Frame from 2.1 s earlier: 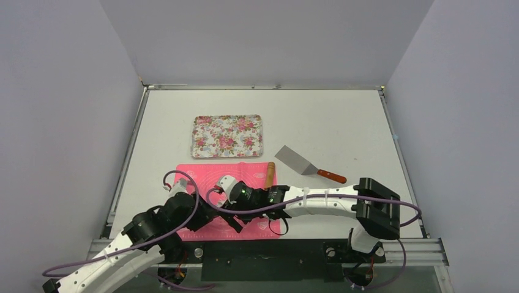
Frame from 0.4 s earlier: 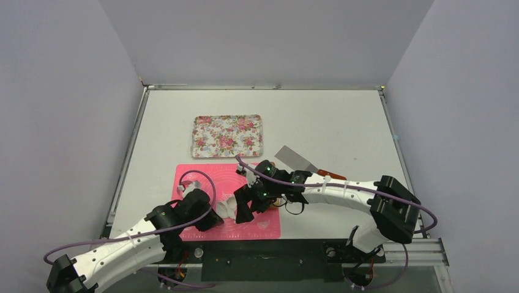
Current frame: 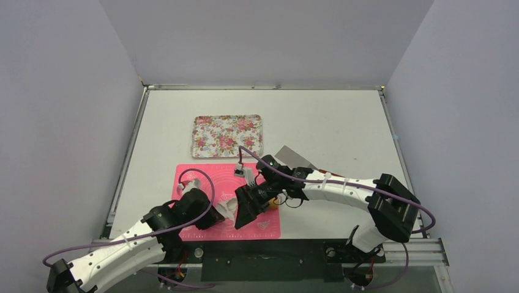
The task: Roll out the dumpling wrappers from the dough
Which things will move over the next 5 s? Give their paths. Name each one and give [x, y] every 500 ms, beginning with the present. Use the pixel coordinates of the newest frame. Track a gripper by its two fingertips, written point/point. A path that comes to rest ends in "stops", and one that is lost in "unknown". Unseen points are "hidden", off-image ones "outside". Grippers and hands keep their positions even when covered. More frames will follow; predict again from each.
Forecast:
left gripper: [222, 220]/[225, 217] [228, 213]/[230, 209] [233, 206]/[235, 203] [238, 204]/[241, 198] [235, 209]/[240, 199] [233, 211]/[239, 201] [233, 214]/[240, 204] [230, 213]/[234, 207] [236, 212]/[239, 207] [240, 206]/[236, 201] [242, 207]/[239, 203]
right gripper: [236, 228]/[236, 194] [248, 217]/[236, 207] [253, 208]/[235, 207] [248, 201]/[231, 190] [242, 202]/[228, 187] [242, 206]/[230, 191] [244, 208]/[231, 193] [250, 205]/[234, 194] [253, 209]/[236, 201] [251, 212]/[236, 203] [249, 211]/[233, 202]

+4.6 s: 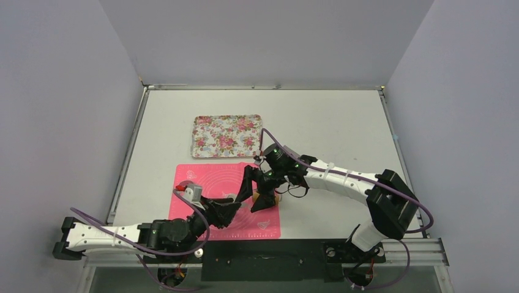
left gripper: [241, 205]/[234, 199] [242, 208]/[241, 204] [242, 207]/[242, 203] [244, 208]/[243, 204] [242, 216]/[241, 212] [224, 217]/[219, 208] [219, 213]/[216, 203] [218, 208]/[221, 200] [218, 204]/[225, 198] [216, 203]/[225, 198] [213, 203]/[221, 197]
right gripper: [251, 212]/[235, 202] [248, 210]/[233, 202] [247, 210]/[229, 200] [245, 208]/[225, 197] [276, 194]/[254, 187] [274, 187]/[261, 188] [269, 187]/[257, 191] [266, 190]/[252, 194] [264, 191]/[248, 196] [261, 190]/[246, 195] [249, 190]/[236, 197]

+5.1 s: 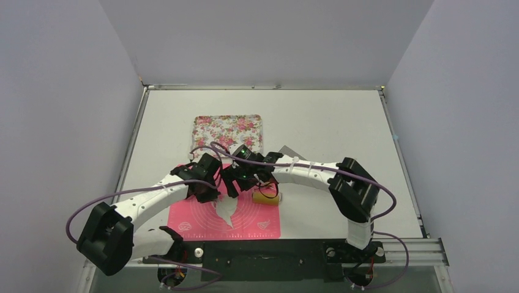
left gripper: [212, 202]/[220, 196] [211, 209]/[217, 204] [214, 214]/[220, 209] [218, 220]/[223, 215] [220, 224]/[225, 219] [216, 223]/[221, 218] [216, 220]/[230, 211] [199, 220]/[220, 208] [195, 216]/[215, 205] [196, 214]/[217, 202] [197, 212]/[220, 201]
right gripper: [244, 190]/[233, 197] [242, 193]/[232, 200] [241, 193]/[231, 201] [239, 194]/[229, 203] [237, 194]/[228, 202] [237, 190]/[227, 191] [239, 196]/[228, 190] [234, 208]/[222, 196] [229, 209]/[221, 197] stops

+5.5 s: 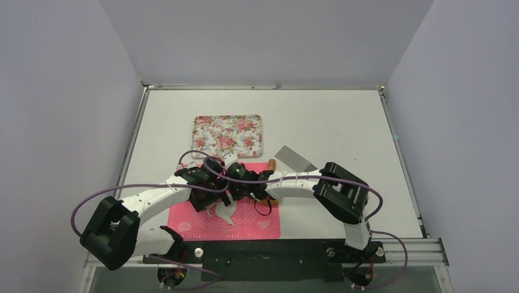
small white dough scrap: [209, 210] [209, 210] [207, 217] [209, 221] [212, 223] [223, 227] [239, 231] [239, 215] [248, 188] [255, 190] [254, 191]
left gripper: [199, 211]/[222, 200] [201, 209]/[220, 200] [200, 218]/[214, 212] [202, 222]/[214, 214] [205, 224]/[214, 216] [218, 227]/[224, 221] [238, 231]/[242, 228] [239, 215]/[242, 211] [246, 190]/[249, 187] [253, 192]/[256, 189] [255, 190]/[258, 186]
right gripper: [229, 205]/[223, 194] [229, 204]/[222, 193] [227, 214]/[218, 200] [230, 219]/[220, 207] [229, 211]/[217, 209] [228, 203]/[214, 204] [232, 201]/[216, 198] [242, 178]/[228, 177] [281, 180]/[267, 168] [290, 194]/[271, 180] [276, 196]/[259, 185]

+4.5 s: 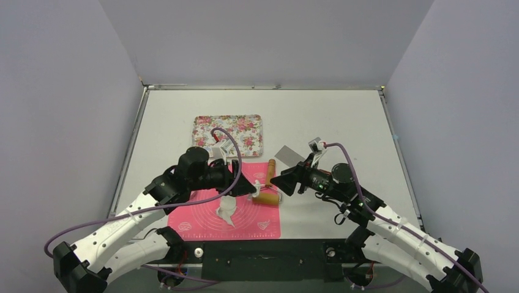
small white dough scrap: [255, 190] [254, 191] [252, 189] [246, 180] [242, 174] [242, 173] [240, 172] [241, 172] [241, 172] hidden hidden
left gripper: [254, 193]/[256, 189] [255, 189]/[258, 186] [255, 186]/[259, 183] [243, 184]/[250, 176] [236, 183]/[245, 170] [236, 182]/[245, 169] [234, 181]/[243, 167] [234, 181]/[242, 167] [236, 182]/[243, 168] [239, 183]/[244, 168] [238, 186]/[246, 170]
right gripper: [290, 195]/[271, 180] [275, 196]/[258, 185] [272, 197]/[256, 187] [262, 199]/[249, 184] [252, 197]/[242, 178] [249, 197]/[239, 180] [251, 204]/[240, 190] [254, 192]/[243, 175] [246, 189]/[237, 171] [245, 193]/[237, 174] [247, 197]/[237, 177]

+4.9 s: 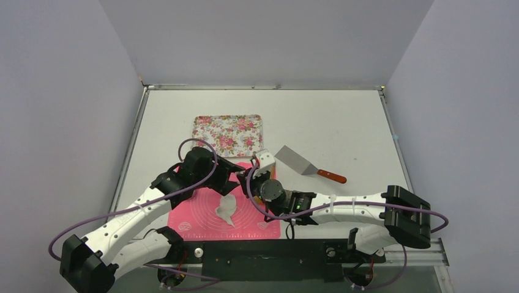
left gripper: [239, 185]/[246, 169] [231, 190]/[244, 172] [226, 186]/[237, 172] [224, 185]/[234, 173] [218, 183]/[229, 171] [212, 183]/[224, 171] [223, 180]/[234, 170] [228, 180]/[237, 169] [233, 180]/[240, 169] [228, 184]/[238, 173] [221, 189]/[234, 180]
right gripper: [247, 195]/[238, 175] [246, 206]/[233, 189] [240, 202]/[230, 192] [241, 194]/[232, 188] [247, 190]/[238, 177] [251, 200]/[239, 179] [251, 203]/[238, 192] [250, 198]/[234, 191] [249, 194]/[230, 190] [247, 194]/[232, 186] [244, 195]/[235, 180]

